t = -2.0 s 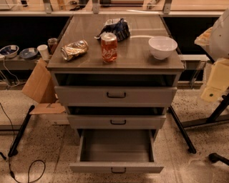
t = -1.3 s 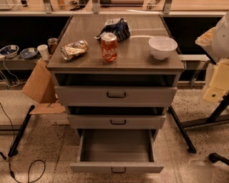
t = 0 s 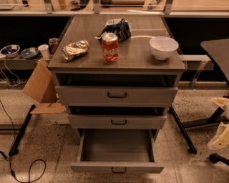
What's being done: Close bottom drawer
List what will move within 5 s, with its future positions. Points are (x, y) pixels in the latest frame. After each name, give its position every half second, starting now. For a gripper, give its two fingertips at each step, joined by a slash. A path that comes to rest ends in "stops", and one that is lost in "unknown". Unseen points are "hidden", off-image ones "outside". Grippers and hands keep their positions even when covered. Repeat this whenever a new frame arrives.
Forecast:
robot gripper with yellow fingers: (210, 100)/(209, 147) (206, 111)/(205, 153) (203, 122)/(201, 159) (194, 133)/(188, 163) (185, 144)/(176, 167) (183, 149)/(169, 169) (181, 154)/(162, 170) (178, 158)/(160, 172) (175, 164)/(159, 175) (172, 169)/(155, 178) (167, 170)/(151, 178)

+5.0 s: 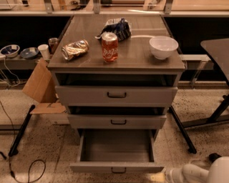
grey drawer with black handle: (117, 150) (117, 150) (117, 150) (117, 150) (117, 148) (117, 146) (117, 143) (117, 141) (117, 139) (117, 137) (117, 135)
robot gripper with yellow fingers: (167, 170)/(151, 178) (160, 171)/(142, 178) (157, 172)/(138, 178) (160, 170)/(141, 174) (163, 169)/(144, 171) (162, 168)/(143, 167) (161, 167)/(142, 163) (158, 165)/(137, 159) (155, 162)/(133, 157) (154, 160)/(133, 154) (154, 158)/(132, 151)

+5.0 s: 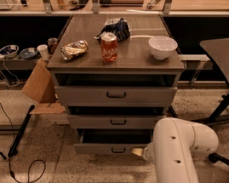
grey drawer with black handle: (117, 135) (117, 133) (117, 131) (117, 130) (117, 129) (117, 128) stops
robot gripper with yellow fingers: (154, 158)/(132, 151) (154, 156)/(132, 148) (154, 155)/(132, 146) (155, 155)/(133, 145) (156, 155)/(133, 143) (157, 156)/(134, 143) (157, 157)/(135, 142) stops

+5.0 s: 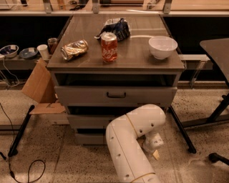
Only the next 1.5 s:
robot gripper with yellow fingers: (158, 159)/(136, 142) (159, 161)/(138, 144) (163, 163)/(142, 147) (168, 166)/(147, 151)

